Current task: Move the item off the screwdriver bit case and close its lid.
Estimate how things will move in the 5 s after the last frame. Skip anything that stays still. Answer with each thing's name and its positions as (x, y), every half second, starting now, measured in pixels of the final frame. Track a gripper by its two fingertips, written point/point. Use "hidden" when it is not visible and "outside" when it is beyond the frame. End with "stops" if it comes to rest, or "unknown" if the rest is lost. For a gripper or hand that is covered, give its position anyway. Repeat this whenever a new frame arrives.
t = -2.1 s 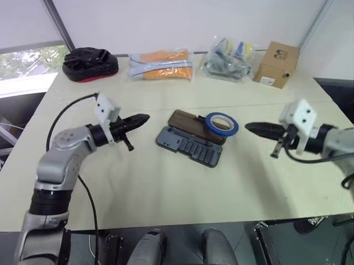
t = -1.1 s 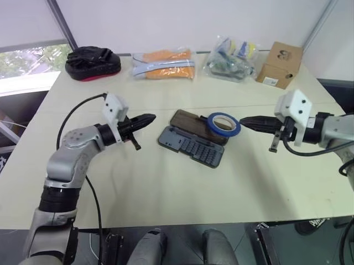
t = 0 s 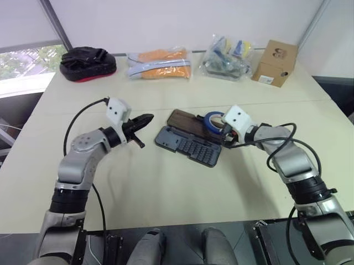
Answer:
blue tape roll: (220, 123) (220, 123) (224, 119) (278, 114) (344, 112) (330, 124) (316, 137) (315, 140) stops
right gripper: (211, 121)/(228, 113) (212, 122)/(221, 119) (216, 124)/(220, 120) (269, 120)/(273, 117) (330, 111)/(336, 109) (298, 100)/(310, 93) (265, 90)/(285, 77) (219, 110)/(238, 96) (214, 129)/(231, 113) (217, 132)/(229, 119) (216, 132)/(223, 127)

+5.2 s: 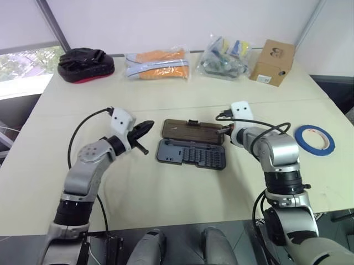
screwdriver bit case with brown lid: (192, 145) (191, 145) (193, 147) (196, 152) (198, 159) (200, 169) stops
left gripper: (153, 121)/(154, 123) (152, 121)/(153, 122) (152, 120)/(152, 122) (151, 120)/(152, 121) (151, 120)/(151, 121) (150, 120)/(151, 122) (155, 123)/(155, 125) (173, 149)/(174, 151) (180, 177)/(180, 178) (179, 185)/(178, 187) (180, 186)/(179, 188)
right gripper: (216, 132)/(220, 130) (213, 132)/(216, 130) (212, 133)/(215, 131) (213, 135)/(216, 132) (215, 139)/(218, 137) (217, 146)/(221, 144) (216, 141)/(225, 131) (205, 129)/(221, 113) (198, 127)/(214, 112) (199, 135)/(213, 119) (202, 145)/(213, 129)

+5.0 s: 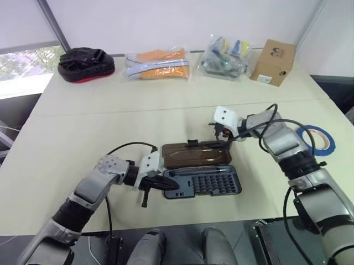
blue tape roll: (315, 141) (315, 141) (315, 141) (310, 140) (308, 139) (309, 139) (310, 139) (310, 139) hidden (313, 141) (313, 141)
screwdriver bit case with brown lid: (200, 169) (200, 169) (200, 169) (197, 169) (195, 164) (192, 159) (191, 158) (191, 159) (192, 160) (195, 165) (198, 173)
left gripper: (180, 186)/(179, 188) (180, 186)/(179, 188) (180, 186)/(179, 188) (179, 184)/(179, 185) (178, 173)/(177, 175) (172, 146)/(172, 148) (156, 122)/(157, 124) (157, 126)/(157, 128) (165, 135)/(165, 137) (175, 142)/(175, 145) (176, 177)/(175, 178)
right gripper: (202, 145)/(213, 129) (201, 146)/(212, 133) (204, 145)/(207, 138) (203, 144)/(204, 140) (202, 139)/(203, 137) (203, 132)/(203, 131) (201, 130)/(201, 128) (200, 129)/(200, 128) (208, 128)/(210, 113) (218, 121)/(224, 96) (217, 120)/(225, 97)

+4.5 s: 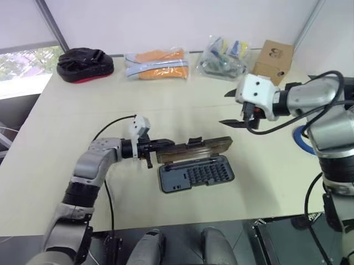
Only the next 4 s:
blue tape roll: (313, 141) (313, 141) (313, 142) (314, 143) (314, 143) (315, 144) (316, 145) stops
screwdriver bit case with brown lid: (195, 165) (198, 173) (199, 174) (199, 174) (198, 173) (199, 171) (200, 170) stops
left gripper: (175, 142)/(175, 145) (176, 177)/(175, 178) (179, 176)/(178, 178) (181, 176)/(181, 178) (180, 165)/(180, 166) (187, 155)/(186, 156) (198, 152)/(197, 154) (199, 153)/(198, 154) (200, 152)/(200, 153)
right gripper: (218, 121)/(224, 96) (217, 120)/(225, 97) (207, 153)/(211, 140) (197, 185)/(197, 183) (195, 187)/(194, 185) (195, 186)/(194, 184) (196, 184)/(196, 182) (196, 183)/(196, 180) (198, 180)/(198, 177)

